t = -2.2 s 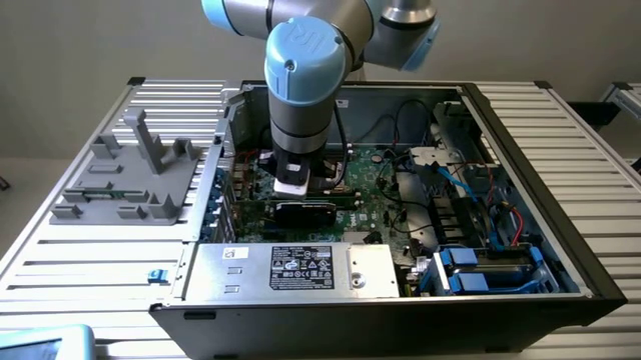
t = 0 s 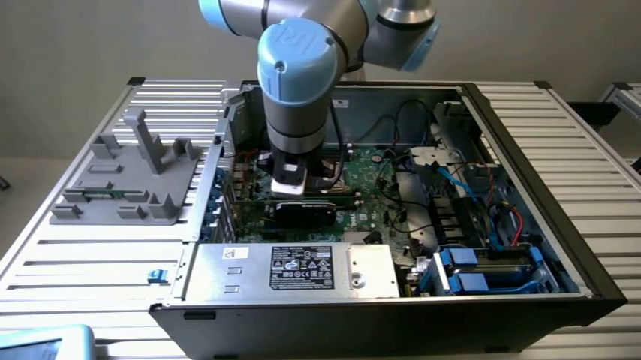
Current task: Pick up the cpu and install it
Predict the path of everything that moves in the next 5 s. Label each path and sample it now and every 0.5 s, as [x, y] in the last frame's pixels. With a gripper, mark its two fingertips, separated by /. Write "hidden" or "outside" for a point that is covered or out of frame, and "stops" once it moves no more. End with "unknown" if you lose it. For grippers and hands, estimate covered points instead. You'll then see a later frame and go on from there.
gripper: [296, 187]/[297, 187] [296, 187]/[296, 187] [295, 187]/[296, 187] [295, 187]/[296, 187] [296, 187]/[296, 187] [295, 187]/[296, 187] [295, 187]/[295, 187] [295, 187]/[295, 188] [295, 186]/[295, 186] [294, 179]/[295, 179] [295, 171]/[295, 171]

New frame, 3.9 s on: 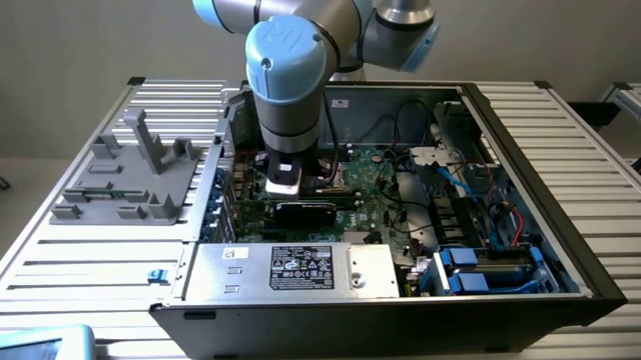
gripper: [295, 187]/[295, 187] [295, 181]/[295, 181] [295, 172]/[295, 172] [297, 164]/[297, 164] [299, 158]/[300, 158] [299, 157]/[300, 157] [299, 162]/[300, 162] [299, 166]/[300, 167] [299, 170]/[300, 170] [299, 168]/[300, 168] [305, 164]/[306, 164]

